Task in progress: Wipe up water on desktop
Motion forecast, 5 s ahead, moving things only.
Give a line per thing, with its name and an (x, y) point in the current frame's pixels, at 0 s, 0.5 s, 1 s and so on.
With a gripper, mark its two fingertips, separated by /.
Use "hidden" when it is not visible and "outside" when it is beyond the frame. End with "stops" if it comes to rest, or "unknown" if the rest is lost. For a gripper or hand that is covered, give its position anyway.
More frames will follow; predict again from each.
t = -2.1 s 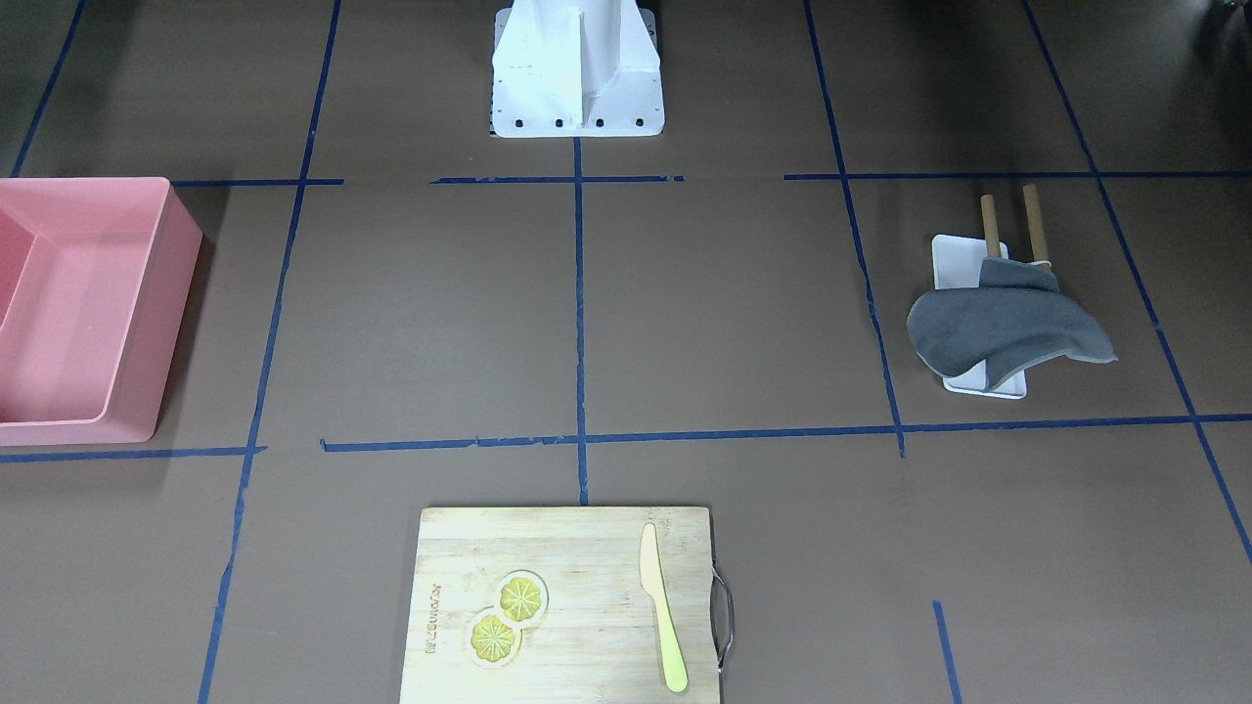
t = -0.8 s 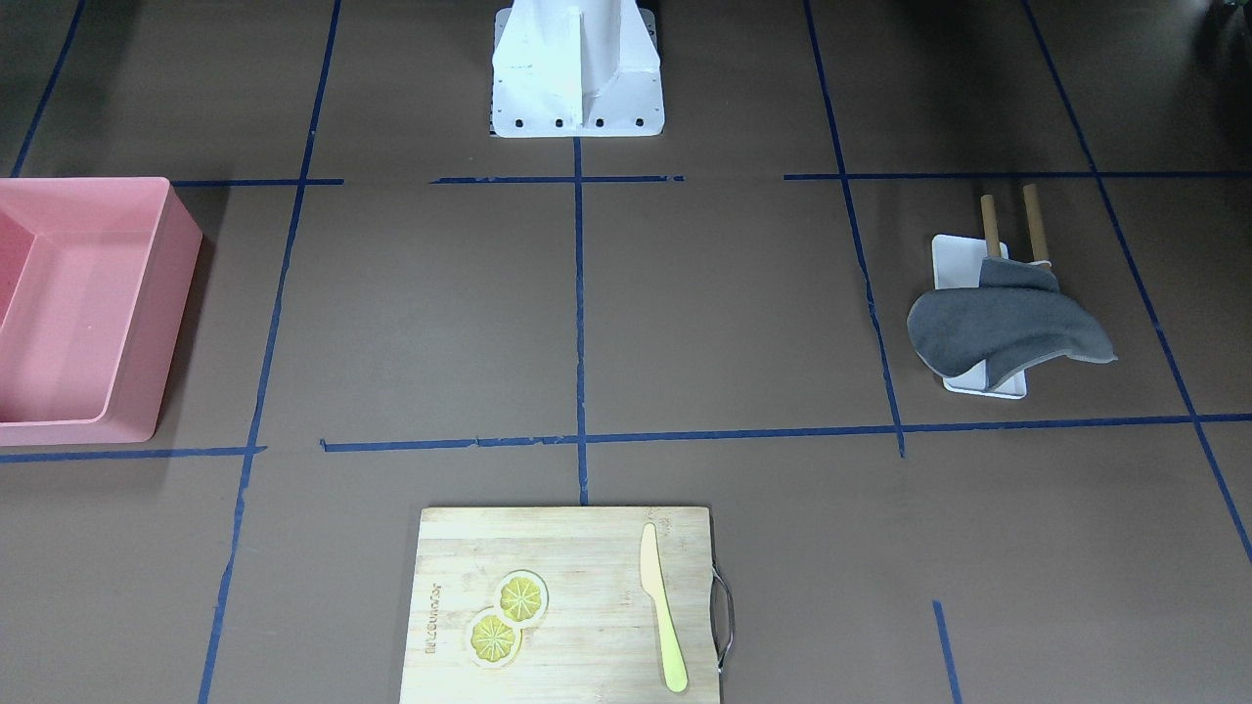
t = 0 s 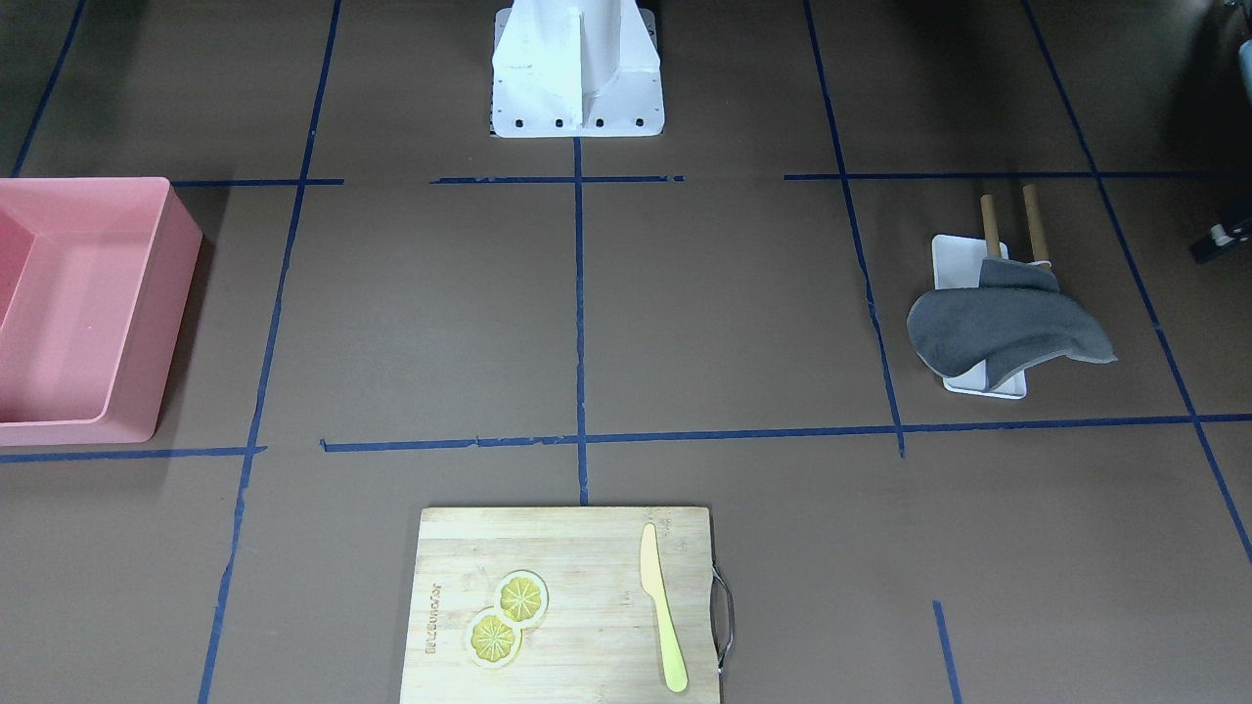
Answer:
grey and pink cloth: (1004, 327) (1004, 327) (1004, 327) (1001, 327) (999, 327) (1016, 326) (1051, 325) (1008, 319) (950, 312) (892, 304) (809, 275)
robot's left gripper: outside/(1195, 258) (1139, 295)/(1082, 283) (1101, 314)/(1042, 307) (1091, 319)/(1038, 313) (1069, 320)/(1045, 317) (1075, 320)/(1072, 320) (1119, 306)/(1117, 306) (1105, 294)/(1102, 294) (1025, 290)/(1022, 291) (947, 287)/(944, 288) (838, 265)/(835, 266)
robot's right gripper: outside outside outside outside outside outside outside (19, 281)/outside (301, 271)/(211, 312) (511, 204)/(429, 252) (599, 162)/(524, 212)

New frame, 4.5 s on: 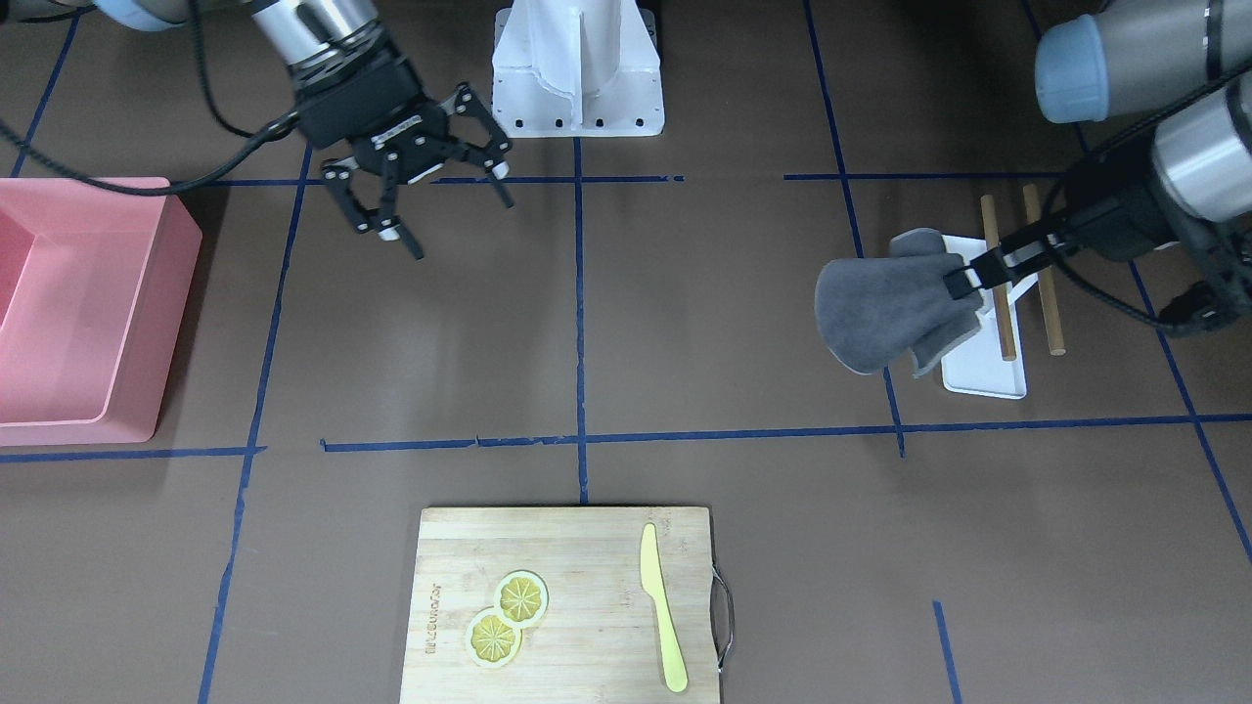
grey and pink cloth: (894, 305) (811, 276) (728, 247) (656, 221) (630, 209) (604, 198) (608, 198) (612, 196) (614, 194) (615, 191) (547, 154)
robot's left gripper: (949, 287)/(946, 288) (840, 266)/(837, 266) (744, 230)/(741, 231) (679, 199)/(675, 198) (634, 171)/(630, 170) (614, 168)/(610, 167) (613, 168)/(609, 168) (614, 168)/(610, 168) (615, 168)/(609, 168) (663, 174)/(595, 169) (773, 226)/(704, 228)
robot's right gripper: (508, 206)/(426, 253) (598, 163)/(523, 213) (624, 144)/(555, 193) (631, 140)/(564, 189) (632, 139)/(566, 188) (639, 133)/(575, 183) (645, 136)/(588, 182) (630, 156)/(607, 174) (618, 162)/(615, 165) (615, 160)/(611, 162) (554, 130)/(551, 132)

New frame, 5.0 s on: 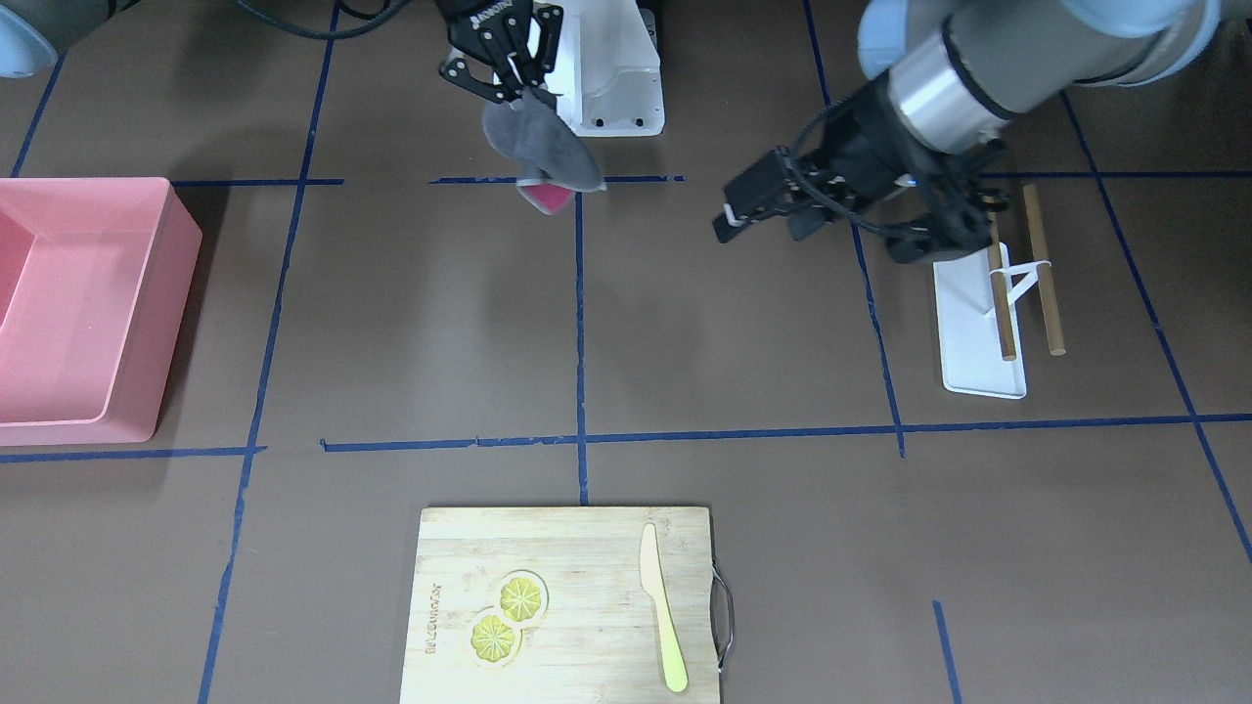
grey and pink cloth: (540, 151) (466, 170) (420, 196) (437, 236) (443, 274) (430, 309) (399, 343) (339, 376) (362, 356) (420, 314) (477, 272)
robot's left gripper: (786, 232)/(718, 233) (938, 283)/(873, 281) (1130, 322)/(1052, 313) (1222, 308)/(1140, 298) (1227, 304)/(1147, 295) (1227, 302)/(1147, 292) (1225, 294)/(1143, 282) (1223, 288)/(1141, 276) outside/(1190, 274) outside outside
robot's right gripper: (545, 126)/(541, 129) (438, 110)/(434, 112) (409, 154)/(405, 155) (428, 191)/(424, 192) (455, 229)/(452, 230) (437, 265)/(433, 266) (357, 335)/(353, 336) (281, 375)/(277, 376) (334, 344)/(330, 345) (429, 279)/(426, 279) (469, 243)/(466, 244)

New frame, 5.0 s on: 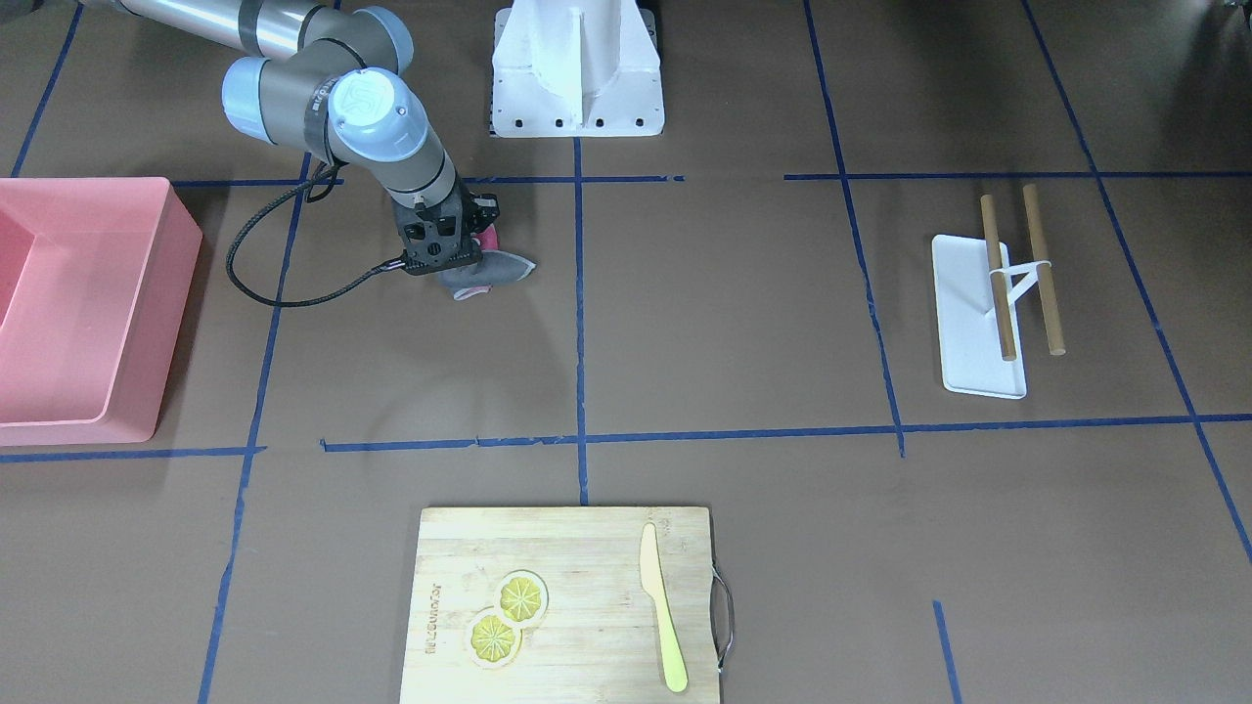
grey and pink cloth: (483, 268) (446, 309) (400, 346) (336, 375) (217, 341) (93, 300) (24, 288) (40, 318) (57, 348) stops
robot's right gripper: (469, 243)/(466, 244) (436, 280)/(433, 281) (379, 330)/(375, 331) (318, 350)/(314, 351) (197, 290)/(193, 291) (43, 234)/(37, 235) outside outside outside outside outside

